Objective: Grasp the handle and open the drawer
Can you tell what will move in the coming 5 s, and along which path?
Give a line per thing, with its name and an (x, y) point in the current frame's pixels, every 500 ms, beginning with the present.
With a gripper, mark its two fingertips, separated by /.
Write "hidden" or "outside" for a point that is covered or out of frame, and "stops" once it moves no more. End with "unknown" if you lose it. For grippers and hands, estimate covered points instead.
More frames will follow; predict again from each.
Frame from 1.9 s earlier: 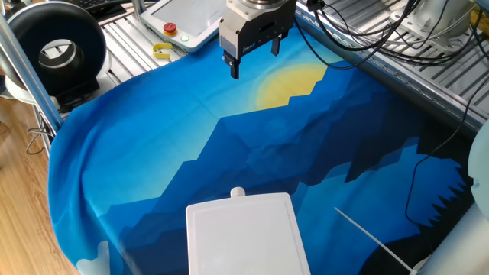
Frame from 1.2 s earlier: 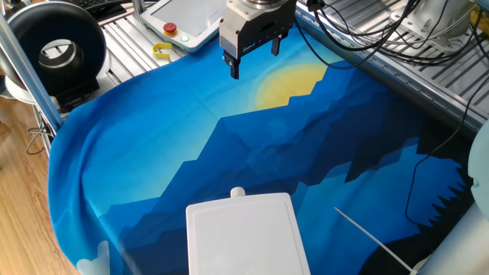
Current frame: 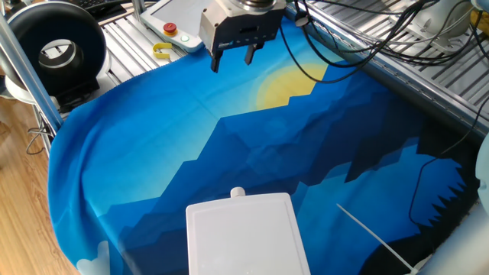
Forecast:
robot gripper: (215, 72)/(248, 63) (217, 72)/(236, 68) (216, 74)/(221, 75) (212, 73)/(217, 74) (207, 79)/(211, 80) (203, 98)/(207, 99) (212, 128)/(216, 129) (230, 151)/(236, 152) (228, 157)/(233, 158) (208, 157)/(213, 158) (210, 167)/(215, 168)

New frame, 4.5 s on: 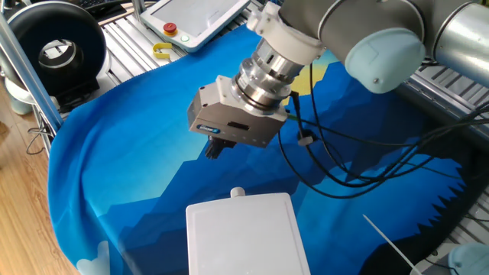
robot gripper: (208, 157)/(213, 158) (210, 167)/(215, 168) (218, 168)/(223, 169) (217, 156)/(222, 157) (211, 147)/(216, 147) (212, 140)/(217, 141) (212, 134)/(218, 136) (212, 128)/(218, 130) (213, 126)/(218, 128) (212, 125)/(217, 126) (210, 124)/(215, 125)

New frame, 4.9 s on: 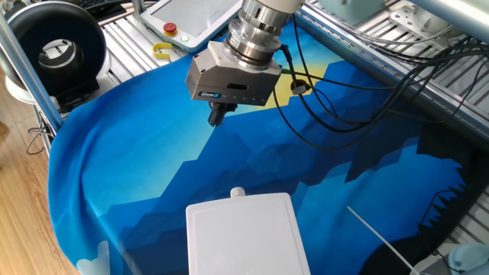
robot gripper: (211, 125)/(216, 125) (205, 123)/(210, 125) (212, 123)/(217, 125) (217, 125)/(222, 125) (222, 132)/(227, 133) (221, 144)/(227, 145) (215, 154)/(220, 156) (211, 157)/(228, 160) (221, 168)/(241, 173) (224, 178)/(244, 184) (226, 186)/(246, 192)

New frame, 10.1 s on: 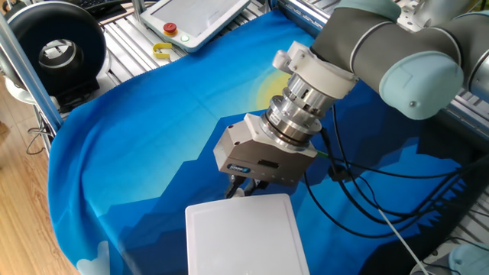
white drawer with knob: (245, 237) (243, 236) (242, 235) (241, 233) (241, 232) (241, 230) (242, 228) (242, 226) (242, 223) (241, 220) (239, 218)
robot gripper: (227, 197)/(245, 199) (225, 196)/(243, 196) (222, 195)/(241, 193) (220, 193)/(239, 191) (220, 191)/(239, 189) (221, 189)/(239, 186) (221, 187)/(239, 185) (222, 185)/(240, 183) (222, 182)/(240, 181) (221, 179)/(239, 178) (220, 176)/(238, 175)

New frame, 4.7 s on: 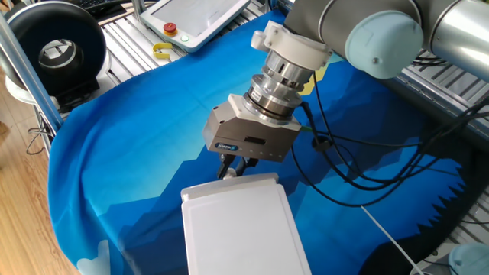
white drawer with knob: (240, 219) (239, 217) (238, 215) (238, 213) (238, 210) (237, 208) (236, 206) (235, 204) (235, 201) (234, 199) (233, 197)
robot gripper: (220, 178)/(238, 176) (219, 175)/(238, 174) (218, 173)/(236, 171) (217, 171)/(235, 168) (215, 169)/(233, 167) (212, 168)/(229, 164) (209, 165)/(227, 162) (209, 163)/(227, 160) (209, 161)/(227, 158) (208, 158)/(227, 155) (207, 156)/(226, 153)

